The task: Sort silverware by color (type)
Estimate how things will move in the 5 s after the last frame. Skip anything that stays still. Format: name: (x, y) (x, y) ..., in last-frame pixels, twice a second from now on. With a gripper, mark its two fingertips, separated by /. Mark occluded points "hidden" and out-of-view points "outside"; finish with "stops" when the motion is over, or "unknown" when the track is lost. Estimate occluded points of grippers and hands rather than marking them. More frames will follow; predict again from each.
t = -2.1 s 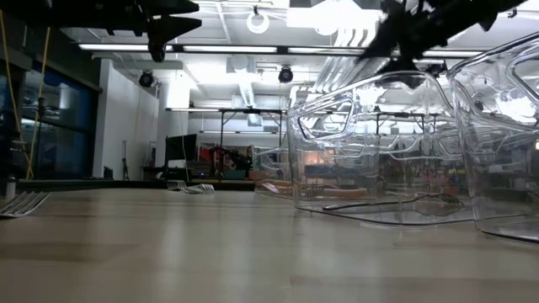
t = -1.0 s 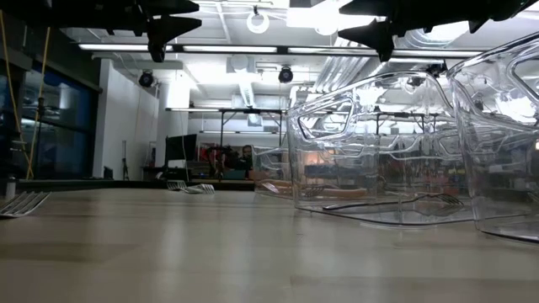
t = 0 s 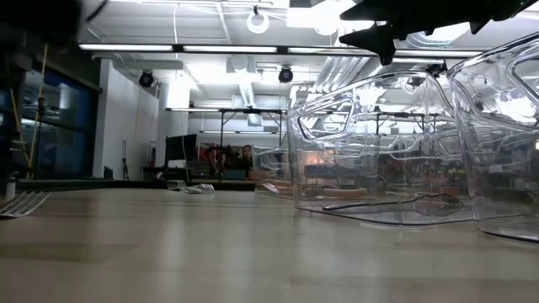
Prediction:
robot's left gripper: outside outside outside outside outside outside outside outside outside outside (72, 67)/(72, 67)
robot's right gripper: (340, 19)/(339, 39) (340, 22)/(340, 42) (340, 29)/(341, 47) (340, 29)/(341, 47) (340, 30)/(341, 47) (340, 30)/(341, 48) stops

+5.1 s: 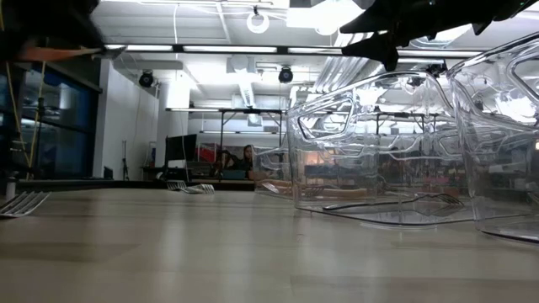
knife with wooden handle: (71, 53) (202, 17) (246, 12) (239, 4) (251, 8) (270, 15) (275, 22) (280, 29) (320, 31) (360, 32) (376, 32)
robot's left gripper: (111, 56)/(111, 56) (207, 28)/(207, 28) (247, 2)/(247, 2) outside outside (277, 13)/(277, 13) (278, 18)/(278, 18) (273, 16)/(273, 8) (223, 28)/(221, 12) (209, 22)/(207, 9) (209, 20)/(207, 9)
robot's right gripper: (341, 33)/(342, 51) (337, 9)/(337, 31) outside/(324, 23) outside/(310, 0) outside/(308, 11) (272, 16)/(275, 39) (266, 31)/(267, 38) (269, 35)/(269, 36) (325, 53)/(325, 53) (367, 42)/(367, 42) (365, 36)/(365, 36)

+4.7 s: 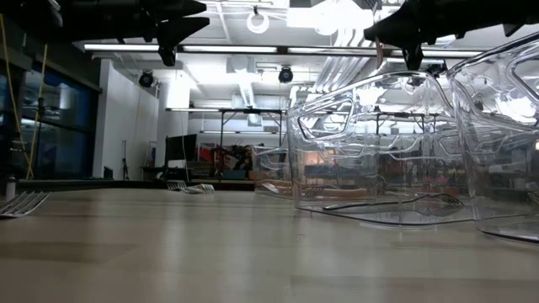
knife with wooden handle: (376, 32) (382, 64) (396, 134) (407, 175) (411, 185) stops
robot's left gripper: (209, 21)/(207, 10) (209, 20)/(207, 9) (209, 20)/(207, 9) (209, 20)/(207, 10) (210, 20)/(207, 10) (210, 20)/(207, 10) (210, 21)/(207, 9) (210, 21)/(207, 9) (210, 21)/(207, 10) (210, 24)/(208, 13) (133, 34)/(133, 33)
robot's right gripper: (365, 35)/(365, 35) (364, 60)/(364, 60) (388, 141)/(388, 141) (405, 177)/(405, 177) (408, 181)/(409, 181) (400, 154)/(408, 155) (329, 35)/(332, 50) (303, 4)/(304, 23) (303, 5)/(304, 23) (303, 7)/(305, 26) (306, 19)/(308, 36)

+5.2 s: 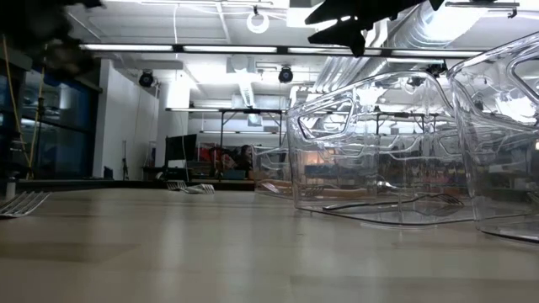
metal fork: hidden hidden hidden hidden hidden (10, 199) (10, 199) (10, 199) (12, 199) (21, 200) (27, 152)
robot's left gripper: (32, 41)/(31, 41) outside outside outside outside outside (37, 136)/(38, 133) (2, 168)/(19, 163) outside/(17, 199) outside (8, 178)/(9, 177)
robot's right gripper: (306, 23)/(309, 40) (307, 27)/(310, 42) (311, 42)/(315, 55) (311, 44)/(316, 56) (311, 44)/(316, 56) (311, 43)/(316, 56) (311, 43)/(316, 56) (311, 43)/(316, 56) (311, 43)/(316, 56) (314, 48)/(319, 61) (314, 48)/(319, 61)

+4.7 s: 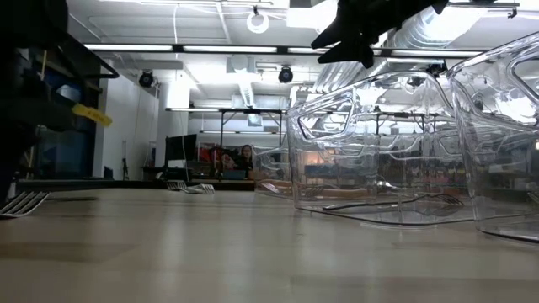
metal fork: (27, 200) (58, 114) (188, 24) (228, 5) (229, 5) (229, 5) (230, 6) (243, 11) (257, 15) (270, 20) (274, 24)
robot's left gripper: outside (85, 118)/(85, 118) (206, 7)/(206, 7) outside outside outside outside (257, 6)/(257, 6) (262, 11)/(262, 11) (263, 11)/(263, 11) (267, 17)/(267, 17)
robot's right gripper: (314, 48)/(319, 61) (314, 48)/(319, 61) (306, 29)/(311, 45) outside/(301, 13) outside/(301, 13) outside/(302, 14) outside/(302, 14) outside/(264, 16) outside/(260, 17) outside/(258, 15) outside/(259, 18)

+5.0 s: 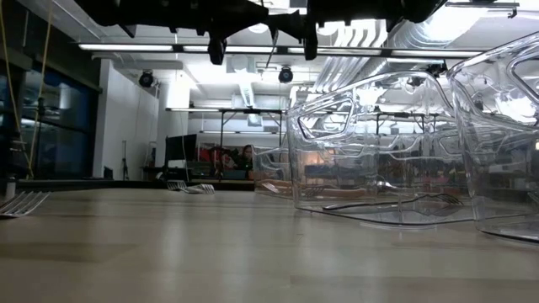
metal fork: (274, 24) (269, 24) (299, 25) (339, 16) (376, 10) (389, 63) (397, 131) (404, 199) (406, 201) stops
robot's left gripper: (267, 17)/(267, 17) (267, 20)/(267, 17) (240, 38)/(240, 27) (189, 5)/outside (187, 8)/outside (187, 16)/(186, 4) (187, 17)/(186, 5) stops
robot's right gripper: outside/(259, 18) (258, 7)/(258, 8) (283, 10)/(283, 10) outside outside (405, 63)/(405, 63) (407, 162)/(407, 162) (406, 189)/(400, 190) (408, 176)/(403, 176) (427, 109)/(422, 111) (328, 29)/(327, 34)

